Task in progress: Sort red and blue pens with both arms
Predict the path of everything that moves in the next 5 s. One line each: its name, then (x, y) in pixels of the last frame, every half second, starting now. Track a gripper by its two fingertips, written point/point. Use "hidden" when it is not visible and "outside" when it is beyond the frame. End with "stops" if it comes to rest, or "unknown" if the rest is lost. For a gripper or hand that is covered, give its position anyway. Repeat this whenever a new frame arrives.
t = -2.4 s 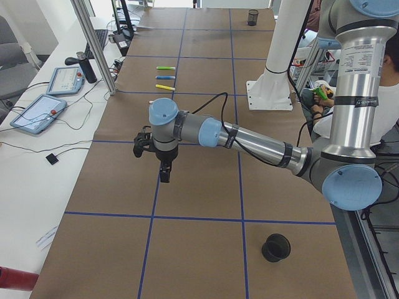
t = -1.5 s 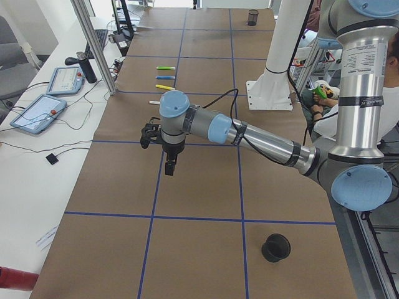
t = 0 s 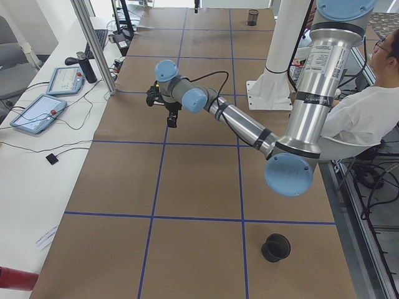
white marker with red cap: hidden (160, 103) (160, 103) (160, 103) (160, 103) (160, 103) (160, 101) (158, 98) (158, 106) (158, 114) (163, 124)
robot's left gripper: (175, 126)/(179, 110) (174, 107)/(179, 95) (165, 106)/(170, 95) (166, 107)/(171, 97) (168, 108)/(171, 101) (168, 109)/(171, 103) (169, 107)/(170, 105) (167, 97)/(167, 95) (164, 94)/(164, 91) (168, 112)/(168, 109) (179, 128)/(179, 125)
robot's right gripper: (196, 16)/(195, 12) (193, 22)/(192, 18) (194, 25)/(193, 21) (194, 26)/(193, 22) (195, 27)/(194, 23) (195, 28)/(194, 24) (195, 30)/(195, 25) (194, 31)/(193, 27) (190, 41)/(190, 36) (185, 59)/(186, 54) (173, 72)/(174, 65)

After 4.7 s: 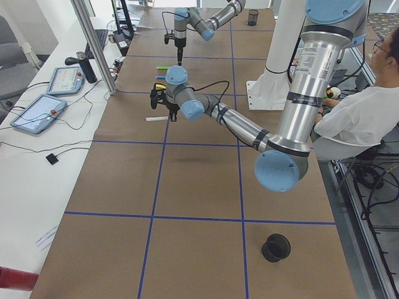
white marker with red cap: (158, 118) (168, 129) (170, 128) (170, 127) (171, 127) (172, 128) (178, 138) (196, 173) (213, 209) (229, 245) hidden
blue marker: (165, 77) (165, 77) (165, 77) (165, 77) (165, 76) (164, 74) (167, 69) (178, 58) (188, 48) (190, 43) (191, 42)
robot's left gripper: (173, 121)/(173, 118) (184, 130)/(183, 127) (184, 130)/(184, 126) (184, 128)/(184, 125) (184, 127)/(184, 124) (185, 127)/(184, 123) (191, 133)/(190, 129) (210, 159)/(210, 155) (230, 213)/(230, 208) (246, 251)/(246, 245) (260, 264)/(260, 258)
robot's right gripper: (179, 67)/(180, 60) (170, 75)/(171, 69) (170, 79)/(171, 73) (171, 80)/(172, 75) (172, 80)/(173, 78) (172, 80)/(173, 78) (171, 74)/(172, 73) (183, 62)/(184, 61) (196, 50)/(196, 49) (199, 45)/(199, 45) (198, 44)/(199, 43)

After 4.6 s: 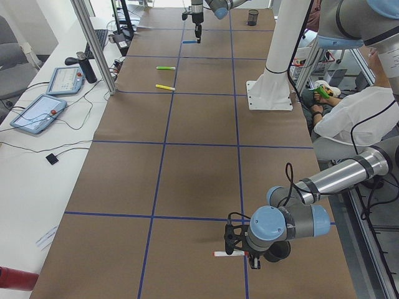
white marker with red cap: (233, 254) hidden hidden hidden (300, 234) hidden hidden hidden hidden hidden (280, 246)
blue marker: (191, 42) (191, 42) (191, 41) (191, 41) (192, 39) (193, 33) (195, 25) (199, 18) (202, 12) (205, 7) (207, 2)
robot's left gripper: (250, 256)/(249, 251) (263, 264)/(262, 259) (277, 262)/(275, 256) (289, 246)/(286, 241) (307, 230)/(304, 225) (310, 229)/(307, 225) (310, 233)/(306, 228) (310, 237)/(307, 232) (305, 252)/(294, 235) (271, 260)/(259, 235) (232, 261)/(225, 234)
robot's right gripper: (199, 45)/(199, 44) (198, 44)/(199, 43) (198, 44)/(199, 44) (198, 44)/(199, 44) (200, 44)/(200, 43) (198, 37)/(199, 36) (203, 29)/(203, 28) (206, 21)/(206, 20) (209, 15)/(209, 14) (210, 7)/(210, 6) outside

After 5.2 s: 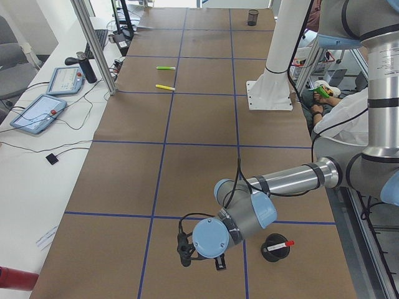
blue marker: (208, 0) (221, 2) (232, 2) (242, 2) (252, 1) (255, 3) (256, 5) (254, 14) stops
robot's left gripper: (220, 258)/(214, 231) (186, 228)/(183, 204) (174, 203)/(172, 180) (171, 187)/(171, 165) (170, 181)/(171, 159) (170, 177)/(171, 155) (171, 172)/(172, 150) (172, 173)/(172, 151) (175, 177)/(175, 155) (173, 184)/(173, 162) (168, 199)/(172, 178)
robot's right gripper: outside (227, 1)/(226, 0) outside outside outside outside (260, 3)/(260, 2) (256, 6)/(257, 4) (235, 10)/(235, 8) (212, 9)/(212, 6) (200, 8)/(199, 3)

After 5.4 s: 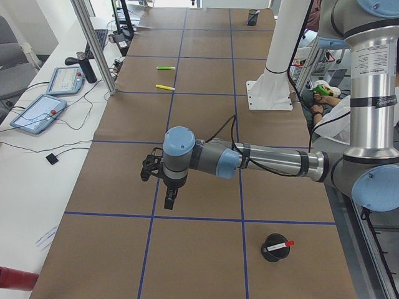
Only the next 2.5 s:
robot's left gripper: (169, 206)/(175, 185) (174, 204)/(180, 183) (177, 206)/(182, 185) stops

